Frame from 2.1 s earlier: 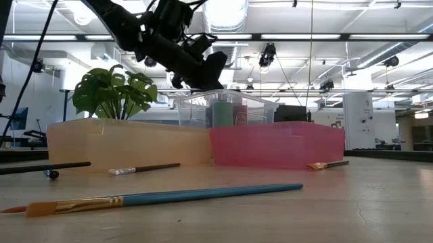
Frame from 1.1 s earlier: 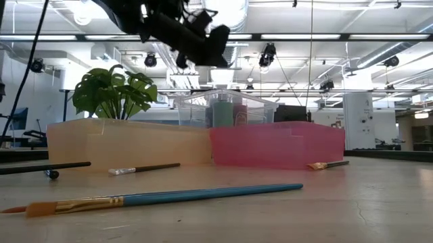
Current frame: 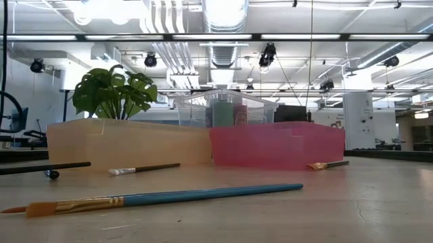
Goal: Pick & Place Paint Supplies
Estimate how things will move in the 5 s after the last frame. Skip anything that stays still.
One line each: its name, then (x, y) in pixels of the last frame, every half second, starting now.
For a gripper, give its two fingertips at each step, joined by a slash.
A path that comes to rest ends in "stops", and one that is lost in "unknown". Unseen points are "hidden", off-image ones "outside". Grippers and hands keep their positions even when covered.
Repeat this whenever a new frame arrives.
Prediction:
black-handled paintbrush: (42, 168) (42, 168) (42, 168) (42, 168) (42, 168) (46, 157) (82, 123) (155, 78) (138, 90) hidden hidden
robot's left gripper: outside outside outside outside outside outside outside (130, 77)/(130, 77) (101, 97)/(101, 97) (98, 111)/(100, 111) (108, 106)/(109, 104)

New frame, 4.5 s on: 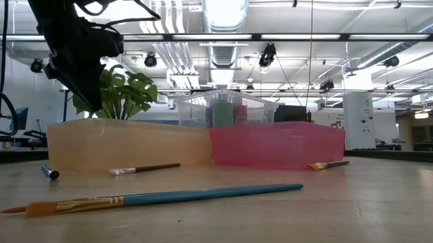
dark round paintbrush with silver ferrule: (50, 172) (50, 172) (50, 172) (50, 172) (50, 172) (50, 172) (50, 172) (39, 171) (81, 83) (133, 78) (143, 110)
robot's left gripper: (98, 111)/(100, 111) (108, 106)/(109, 104) (77, 60)/(62, 55) (71, 95)/(51, 93) (51, 145)/(30, 146) (61, 168)/(40, 170) (64, 178)/(44, 181) (52, 180)/(50, 180) (116, 44)/(114, 44) (208, 37)/(208, 36) (184, 99)/(184, 99)

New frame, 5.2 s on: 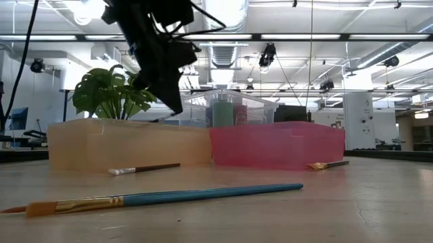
robot's left gripper: (181, 112)/(181, 112) (178, 118)/(178, 118) (177, 118)/(181, 117) (189, 102)/(192, 100) (192, 80)/(185, 77) (123, 103)/(98, 105) (125, 145)/(102, 151) (126, 158)/(103, 165) (127, 171)/(104, 178) (127, 169)/(105, 177) (114, 175)/(113, 176)

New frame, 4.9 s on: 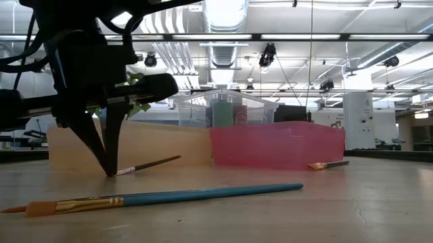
brown paintbrush with white bristles: (145, 165) (143, 163) (150, 133) (157, 115) (163, 94) (161, 70) (157, 123) (143, 139) hidden hidden hidden
robot's left gripper: (114, 175)/(113, 176) (113, 160)/(112, 160) (127, 97)/(127, 97) (146, 65)/(146, 65) (159, 43)/(159, 43) (159, 27)/(159, 27) (159, 85)/(159, 85) (144, 115)/(142, 116) (147, 101)/(141, 105) (122, 25)/(107, 13) outside

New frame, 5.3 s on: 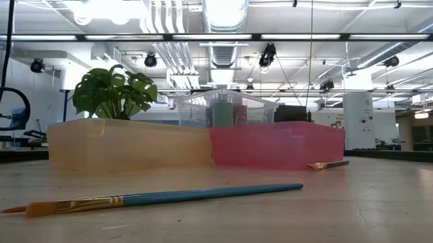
robot's left gripper: outside outside outside (106, 14)/outside (105, 37)/(85, 5) (78, 90)/(51, 69) (52, 157)/(22, 151) (49, 170)/(24, 168) (41, 201)/(11, 206) (37, 186)/(5, 186) (45, 190)/(24, 194)

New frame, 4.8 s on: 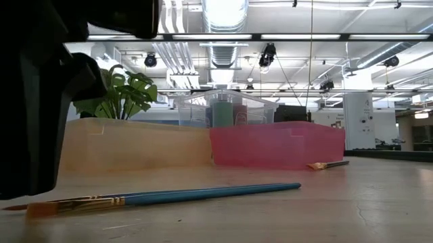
blue paintbrush with flat orange bristles: (162, 198) (162, 198) (162, 198) (162, 198) (162, 198) (171, 190) (186, 153) (213, 37) (200, 71) (157, 100) hidden
robot's left gripper: (48, 186)/(26, 188) (49, 189)/(25, 192) (47, 196)/(24, 200) (49, 201)/(28, 205) (52, 210)/(33, 216) (16, 221)/(15, 222) outside (156, 28)/(156, 28) (159, 73)/(159, 73) (117, 97)/(117, 97) (108, 130)/(108, 130)

